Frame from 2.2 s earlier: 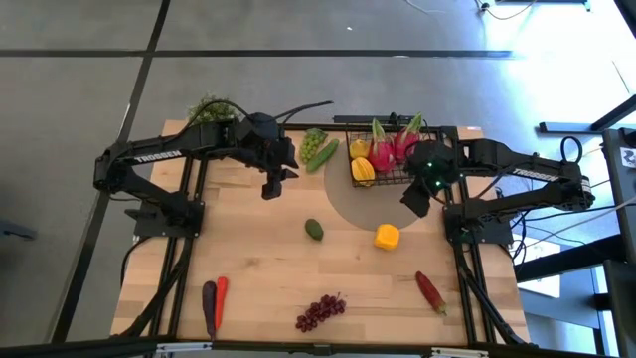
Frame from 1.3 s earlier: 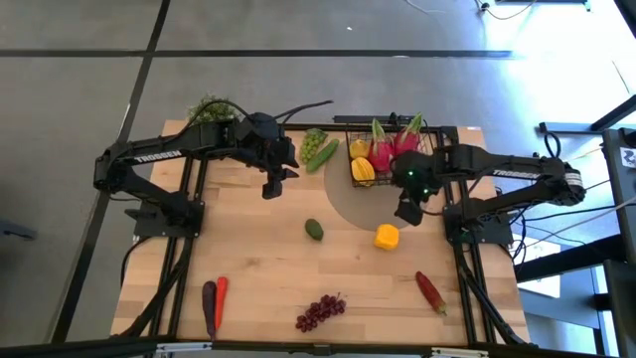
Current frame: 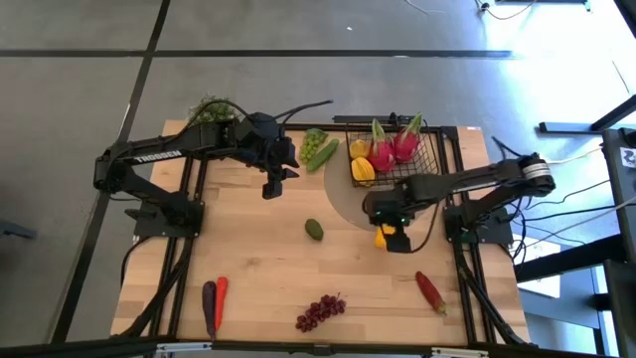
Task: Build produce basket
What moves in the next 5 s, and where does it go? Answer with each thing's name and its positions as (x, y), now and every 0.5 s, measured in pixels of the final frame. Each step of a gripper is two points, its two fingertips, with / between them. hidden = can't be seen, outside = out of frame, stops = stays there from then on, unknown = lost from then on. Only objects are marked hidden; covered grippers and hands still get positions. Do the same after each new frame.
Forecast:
robot's right gripper: (388, 243)/(386, 224) (387, 246)/(386, 227) (389, 243)/(387, 223) (401, 242)/(387, 227) (401, 242)/(385, 228) (403, 242)/(386, 230) (399, 242)/(387, 233) (396, 242)/(385, 233) (396, 242)/(387, 231) (394, 239)/(388, 227) (384, 230)/(381, 216)

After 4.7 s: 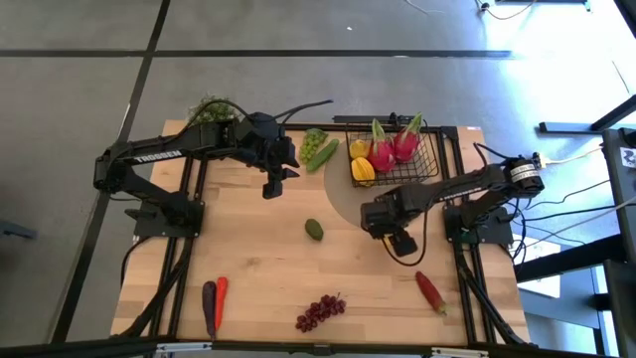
yellow bell pepper: hidden hidden (383, 160) (382, 164) (381, 168) stops
robot's left gripper: (300, 167)/(300, 174) (301, 166)/(300, 174) (301, 166)/(300, 174) (301, 166)/(301, 173) (301, 164)/(301, 171) (301, 164)/(301, 171) (300, 164)/(301, 171) (293, 174)/(295, 180) (262, 215)/(267, 217) (252, 240)/(258, 243) (287, 251)/(290, 256)
robot's right gripper: (391, 239)/(386, 226) (378, 217)/(376, 203) (380, 168)/(383, 154) (388, 168)/(389, 155) (385, 178)/(386, 165) (384, 180)/(384, 163) (385, 176)/(386, 159) (388, 175)/(392, 158) (391, 181)/(395, 164) (388, 192)/(390, 175) (390, 206)/(387, 189)

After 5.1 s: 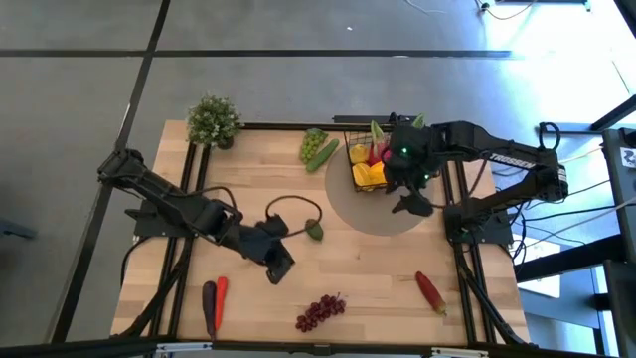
red grape bunch: (321, 312) (321, 312) (321, 312) (321, 312) (321, 312) (321, 310) (322, 305) (321, 294) (317, 266) hidden hidden
robot's left gripper: (293, 258)/(296, 264) (306, 277)/(308, 284) (305, 276)/(307, 283) (303, 260)/(305, 266) (304, 257)/(307, 263) (304, 257)/(307, 263) (304, 257)/(307, 263) (303, 255)/(305, 261) (275, 258)/(276, 265) (265, 246)/(263, 255) (265, 235)/(264, 244)
robot's right gripper: (392, 213)/(387, 195) (381, 237)/(369, 217) (356, 262)/(343, 245) (349, 288)/(335, 274) (340, 306)/(327, 292) (338, 308)/(326, 296) (334, 300)/(333, 300) (339, 287)/(339, 287) (336, 250)/(336, 250) (340, 219)/(340, 219) (344, 201)/(344, 201)

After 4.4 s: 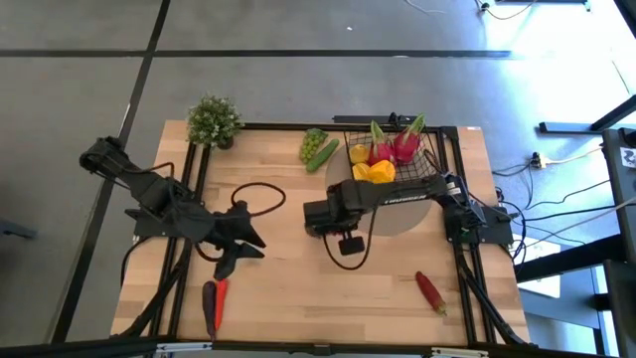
red grape bunch: hidden hidden hidden (404, 146) (417, 157) (417, 164) (416, 167) (413, 170) stops
robot's left gripper: (266, 247)/(264, 256) (264, 239)/(262, 248) (273, 216)/(273, 225) (277, 194)/(279, 202) (279, 186)/(280, 193) (279, 185)/(281, 193) (279, 185)/(281, 193) (279, 185)/(281, 192) (279, 163)/(283, 168) (285, 141)/(290, 143) (314, 152)/(318, 157)
robot's right gripper: (342, 223)/(342, 223) (342, 207)/(342, 207) (370, 156)/(370, 156) (420, 148)/(420, 148) (436, 161)/(436, 161) (432, 166)/(432, 166) (431, 168)/(432, 167) (428, 168)/(431, 162) (424, 148)/(428, 141) (415, 142)/(418, 135) (414, 143)/(417, 136)

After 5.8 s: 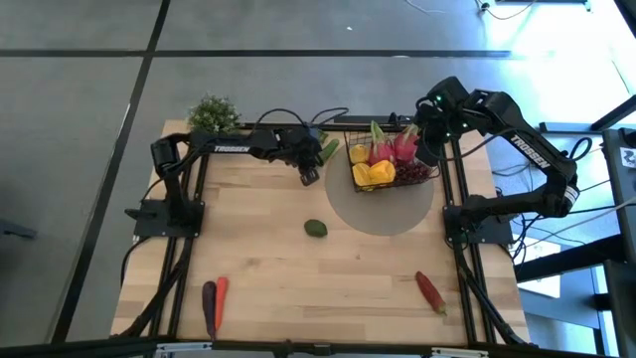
green cucumber: (323, 155) (323, 155) (323, 155) (326, 153) (331, 152) (332, 152) (324, 179) (312, 202) (309, 207) stops
robot's left gripper: (313, 159)/(315, 164) (311, 159)/(315, 164) (314, 160)/(317, 165) (316, 163)/(319, 168) (317, 166)/(320, 171) (319, 173)/(319, 173) (305, 195)/(305, 195) (294, 220)/(294, 220) (294, 204)/(294, 204) (277, 171)/(277, 171) (270, 170)/(270, 170)
robot's right gripper: (414, 143)/(417, 136) (414, 143)/(417, 136) (413, 142)/(416, 135) (413, 142)/(416, 134) (412, 141)/(415, 133) (412, 141)/(415, 133) (412, 141)/(415, 133) (412, 141)/(415, 134) (405, 153)/(405, 147) (378, 160)/(376, 153) (351, 171)/(348, 158)

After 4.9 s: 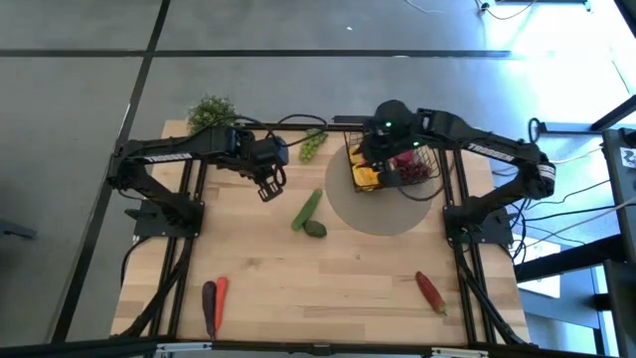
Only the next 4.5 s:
green cucumber: (307, 209) (307, 209) (306, 209) (305, 210) (306, 211) (314, 197) (327, 173) (351, 130) (395, 131) (414, 156)
robot's left gripper: (270, 171)/(270, 171) (266, 169)/(266, 169) (265, 169)/(265, 169) (265, 169)/(265, 169) (262, 170)/(262, 170) (262, 170)/(262, 170) (262, 168)/(262, 168) (261, 165)/(261, 165) (262, 160)/(262, 160) (262, 156)/(262, 156)
robot's right gripper: (357, 166)/(354, 156) (335, 192)/(327, 181) (318, 201)/(309, 193) (319, 202)/(310, 194) (318, 203)/(315, 199) (332, 199)/(330, 195) (349, 169)/(347, 164) (379, 134)/(379, 128) (422, 143)/(423, 138) (431, 168)/(434, 164)

